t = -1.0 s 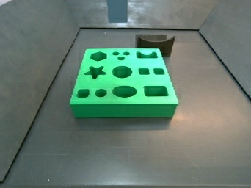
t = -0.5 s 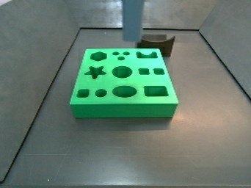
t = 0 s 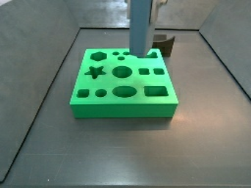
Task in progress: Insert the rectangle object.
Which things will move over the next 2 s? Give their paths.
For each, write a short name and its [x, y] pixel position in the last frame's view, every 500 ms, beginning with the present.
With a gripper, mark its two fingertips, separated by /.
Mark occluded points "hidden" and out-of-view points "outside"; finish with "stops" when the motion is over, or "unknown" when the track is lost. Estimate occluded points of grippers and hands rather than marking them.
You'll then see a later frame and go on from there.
blue rectangular block: [142, 26] [143, 39] [146, 49] [148, 56] [153, 67]
gripper: [152, 21]/[132, 17] [148, 37]/[133, 31] [147, 50]/[138, 41] [143, 57]/[140, 48] [148, 68]/[147, 58]

